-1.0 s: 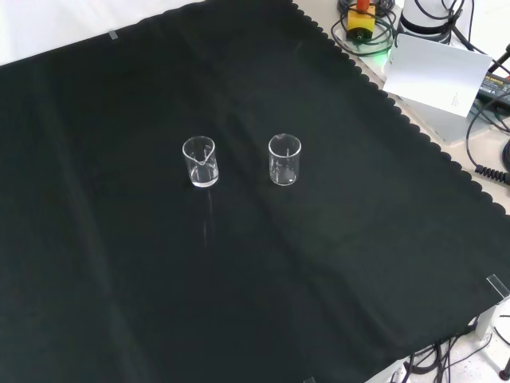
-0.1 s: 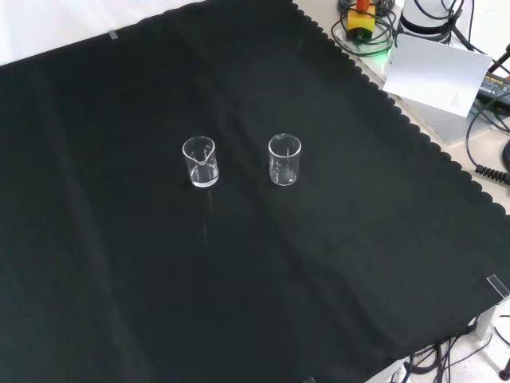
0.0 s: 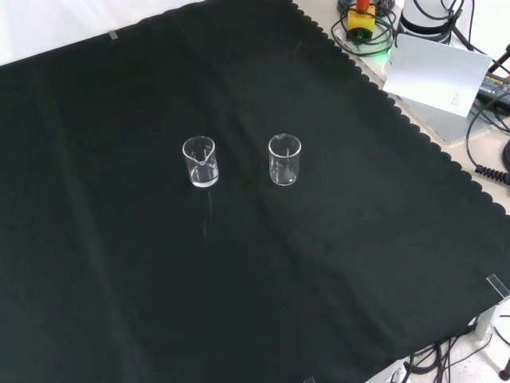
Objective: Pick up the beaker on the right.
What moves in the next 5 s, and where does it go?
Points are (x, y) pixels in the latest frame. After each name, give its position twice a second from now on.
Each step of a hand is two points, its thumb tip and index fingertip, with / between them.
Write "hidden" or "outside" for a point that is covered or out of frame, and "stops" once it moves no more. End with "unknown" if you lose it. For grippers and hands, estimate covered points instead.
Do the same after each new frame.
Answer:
white robot hand: outside outside (233, 25)/(187, 15) (221, 71)/(172, 64) (220, 104)/(168, 101) (221, 125)/(166, 128) (228, 132)/(159, 133) (229, 140)/(164, 147) (229, 147)/(171, 153) (228, 153)/(167, 159) (225, 157)/(165, 163)

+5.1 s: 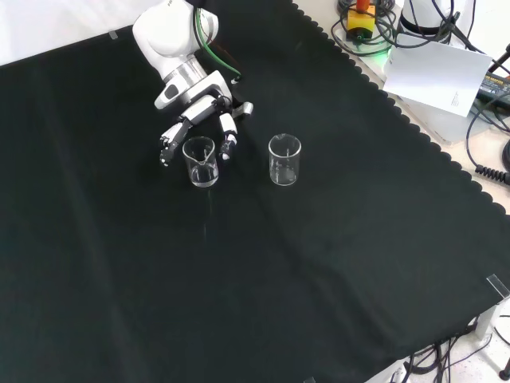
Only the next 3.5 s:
glass beaker with liquid: (201, 162) (201, 162) (201, 162) (198, 161) (203, 150) (193, 119) (208, 99) (228, 83)
white robot hand: (225, 158)/(164, 164) (226, 163)/(166, 170) (222, 164)/(171, 174) (218, 168)/(178, 176) (224, 159)/(186, 163) (216, 130)/(170, 129) (231, 110)/(185, 109) (252, 94)/(206, 93)

